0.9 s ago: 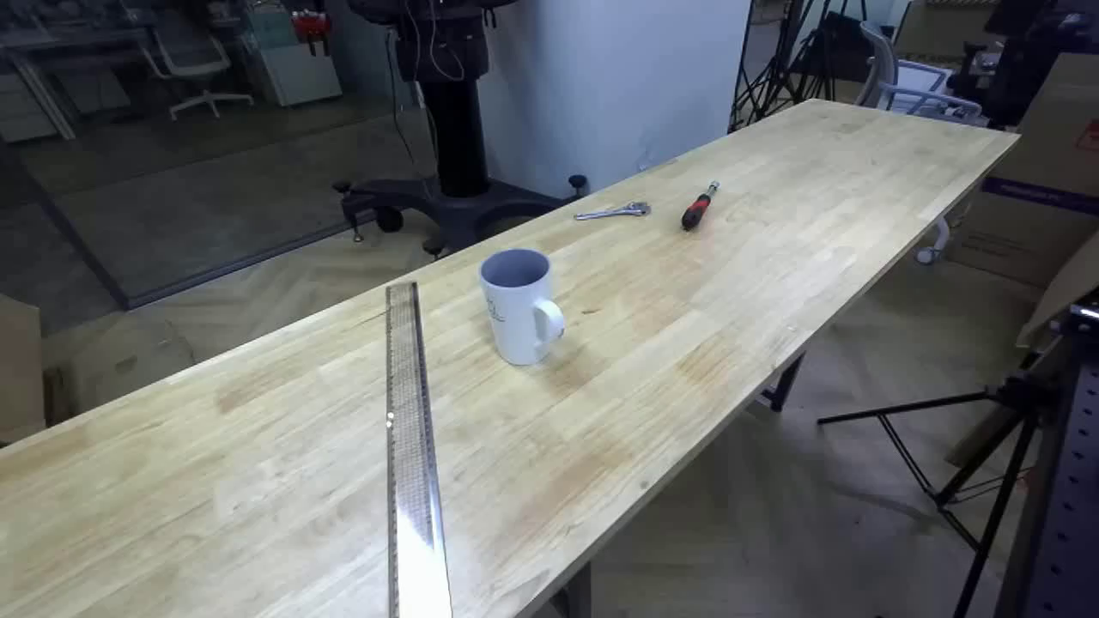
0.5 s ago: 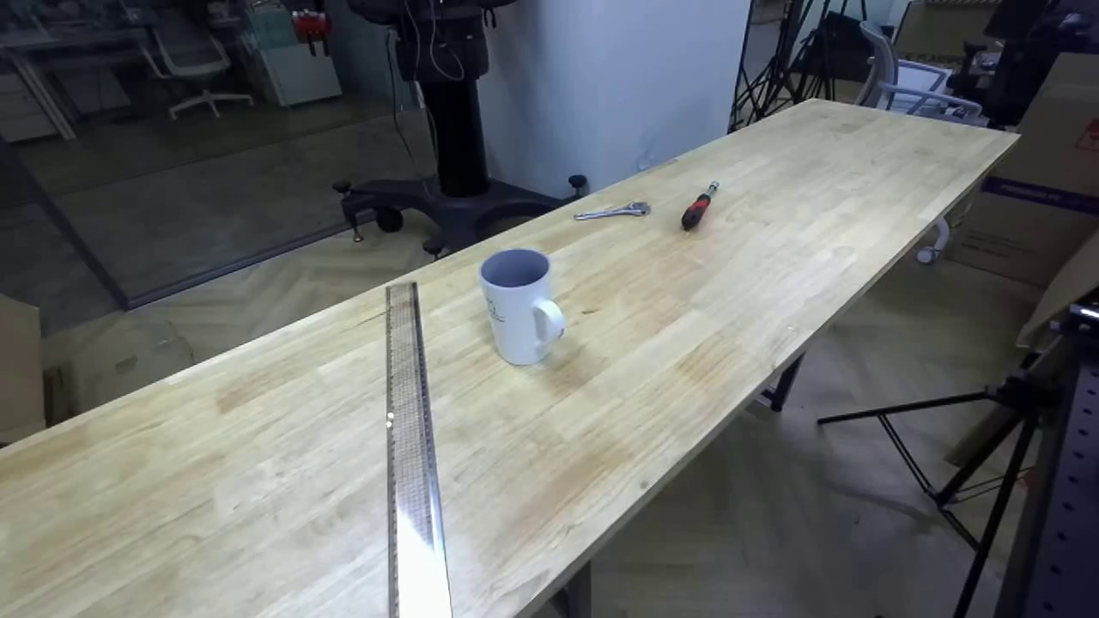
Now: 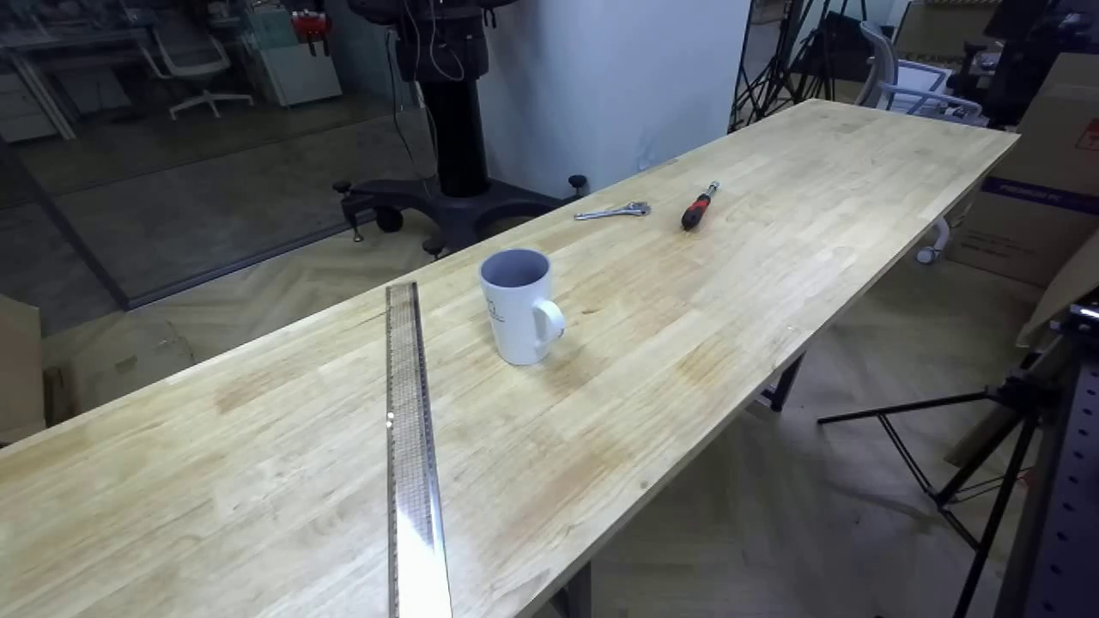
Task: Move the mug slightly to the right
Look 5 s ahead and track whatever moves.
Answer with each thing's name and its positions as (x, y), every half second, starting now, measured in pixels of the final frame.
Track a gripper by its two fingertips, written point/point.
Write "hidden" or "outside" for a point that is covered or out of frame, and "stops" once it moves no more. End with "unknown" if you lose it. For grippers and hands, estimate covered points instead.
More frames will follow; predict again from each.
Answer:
gripper: (1037, 2)/(1007, 29) (1012, 17)/(976, 41) (898, 101)/(849, 128) (752, 171)/(702, 196) (656, 207)/(617, 244) (643, 213)/(605, 250) (611, 232)/(567, 263) (586, 232)/(541, 261) (569, 237)/(524, 267) (562, 246)/(520, 275) (550, 261)/(531, 275)

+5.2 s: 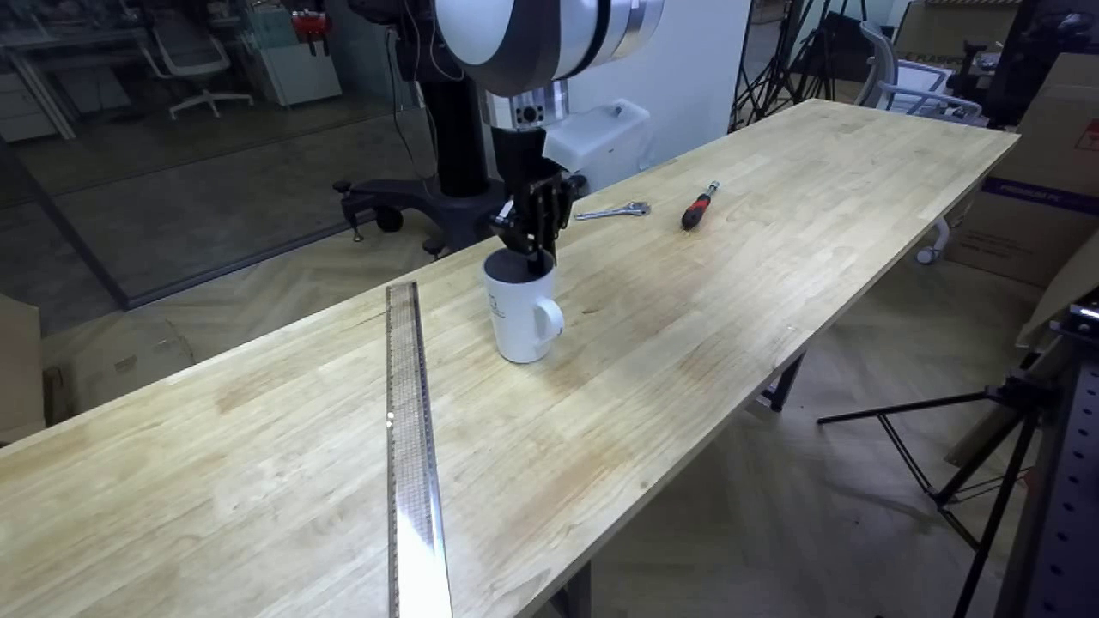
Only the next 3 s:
white mug: (522, 306) (534, 304) (563, 295) (599, 285) (622, 282) stops
gripper: (547, 266)/(537, 274) (547, 269)/(543, 272) (579, 260)/(574, 263) (622, 252)/(617, 254) (650, 251)/(644, 253) (667, 226)/(634, 238) (674, 186)/(619, 203)

